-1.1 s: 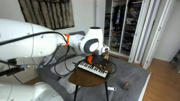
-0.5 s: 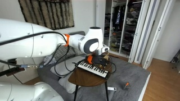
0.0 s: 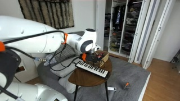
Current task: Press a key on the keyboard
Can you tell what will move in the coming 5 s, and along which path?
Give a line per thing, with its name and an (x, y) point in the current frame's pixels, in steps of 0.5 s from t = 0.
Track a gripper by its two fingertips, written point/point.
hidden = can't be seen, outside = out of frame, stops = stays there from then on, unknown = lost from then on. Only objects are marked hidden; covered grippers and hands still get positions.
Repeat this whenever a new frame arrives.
gripper: (94, 65)/(85, 63) (91, 66)/(83, 64) (92, 66)/(84, 64) (90, 66)/(86, 65) (88, 67)/(88, 67) (88, 69)/(88, 69) (88, 69)/(88, 69) (89, 69)/(89, 69) (89, 69)/(89, 69) (89, 69)/(89, 69) (90, 65)/(90, 65)

